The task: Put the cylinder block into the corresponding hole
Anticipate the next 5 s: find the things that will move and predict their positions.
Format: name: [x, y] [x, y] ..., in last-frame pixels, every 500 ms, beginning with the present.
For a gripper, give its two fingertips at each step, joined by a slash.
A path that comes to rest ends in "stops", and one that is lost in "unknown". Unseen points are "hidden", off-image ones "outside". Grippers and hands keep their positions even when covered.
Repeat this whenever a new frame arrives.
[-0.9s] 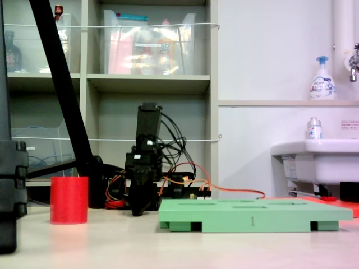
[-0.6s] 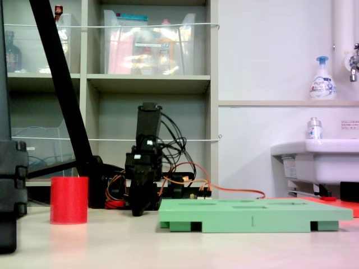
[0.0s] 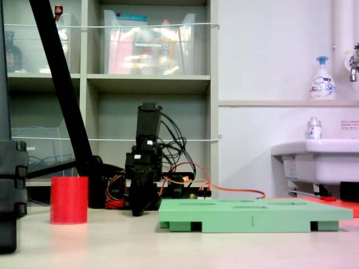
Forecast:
red cylinder block: [69, 200] [69, 200] [69, 200] [69, 200] [69, 200] [70, 201] [83, 202] [83, 202] [85, 202] [96, 177] [145, 155]
black robot gripper: [137, 214]/[138, 215] [104, 177]/[128, 199] [92, 174]/[135, 168] [76, 188]/[112, 189] [63, 199]/[92, 204] [61, 193]/[93, 195] [67, 194]/[101, 197] [67, 193]/[100, 193] [68, 192]/[99, 193] [75, 170]/[111, 169] [124, 148]/[163, 146]

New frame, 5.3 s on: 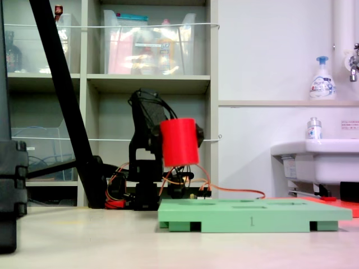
red cylinder block: [179, 142] [182, 152] [190, 172] [194, 182] [197, 190] [195, 200] [196, 200] stops
black robot gripper: [159, 136]/[200, 134] [161, 146]/[203, 143] [169, 167]/[211, 163] [172, 177]/[215, 174] [174, 184]/[219, 181] [168, 191]/[217, 188] [169, 163]/[203, 162] [169, 135]/[172, 138] [148, 185]/[148, 190] [143, 212]/[144, 214] [142, 214]/[142, 215]

